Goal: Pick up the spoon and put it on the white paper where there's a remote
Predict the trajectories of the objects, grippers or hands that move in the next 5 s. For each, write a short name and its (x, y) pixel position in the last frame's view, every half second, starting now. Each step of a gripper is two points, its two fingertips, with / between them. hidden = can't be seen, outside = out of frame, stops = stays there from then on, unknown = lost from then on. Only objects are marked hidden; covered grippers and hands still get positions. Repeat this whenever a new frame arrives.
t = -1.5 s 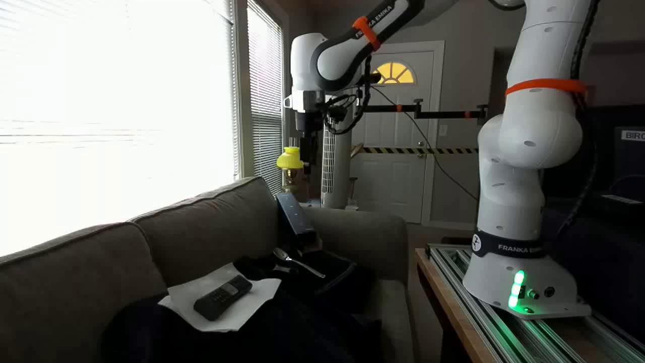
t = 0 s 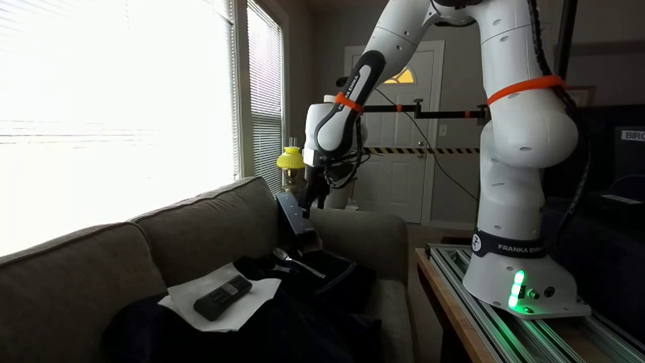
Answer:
gripper: (320, 209)/(307, 218) (323, 218)/(310, 228) (318, 221)/(304, 231) (310, 234)/(296, 245) (308, 241)/(296, 253) (306, 247)/(297, 258) (303, 250)/(296, 260) (296, 254)/(293, 259) (297, 256)/(293, 261) stops

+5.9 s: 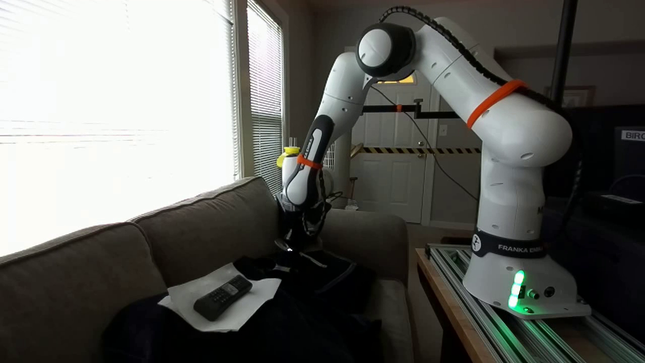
metal spoon: (299, 253) (311, 227) (306, 222) (292, 222) (281, 230) (280, 237) (279, 243) (277, 250) (276, 256) hidden hidden
gripper: (297, 253)/(296, 254) (310, 227)/(309, 228) (303, 221)/(303, 223) (293, 220)/(294, 222) (281, 225)/(282, 227) (280, 232)/(281, 234) (280, 233)/(281, 235) (272, 250)/(273, 252) (272, 256)/(274, 258) (273, 254)/(274, 256) (272, 248)/(274, 249)

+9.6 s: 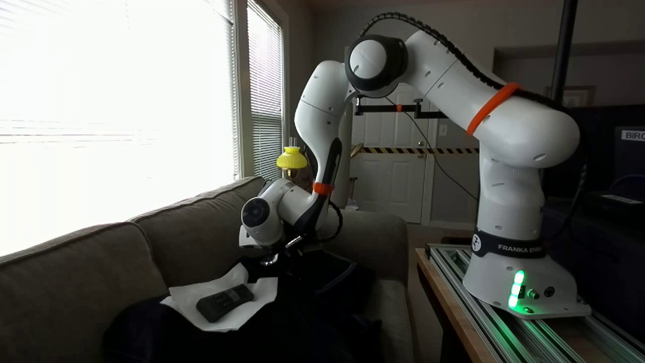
metal spoon: (282, 250) (283, 246) (284, 241) (292, 234) (304, 229) (312, 233) (320, 240) (324, 240) (333, 240) (337, 238) (330, 241)
gripper: (280, 250)/(281, 252) (280, 247)/(281, 248) (279, 241)/(281, 243) (289, 233)/(291, 234) (302, 229)/(303, 231) (310, 235)/(311, 236) (317, 241)/(317, 242) (319, 242)/(319, 243) (332, 242)/(332, 243) (335, 239)/(336, 240) (329, 242)/(330, 243)

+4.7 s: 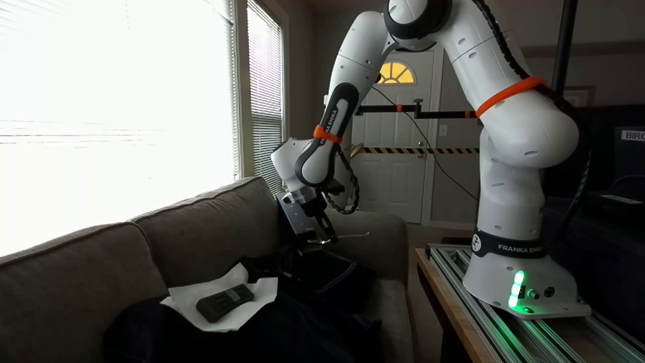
metal spoon: (337, 238) (324, 244) (311, 252) (294, 259) (278, 272) (258, 288) (249, 296) (247, 294) (245, 294) (244, 297) (242, 300)
gripper: (334, 240)/(335, 241) (322, 246)/(323, 247) (309, 254)/(311, 255) (292, 259)/(293, 260) (276, 273)/(278, 274) (258, 288)/(259, 290) (252, 293)/(254, 296) (249, 293)/(252, 295) (243, 296)/(245, 298) (238, 306)/(241, 307) (233, 303)/(236, 304)

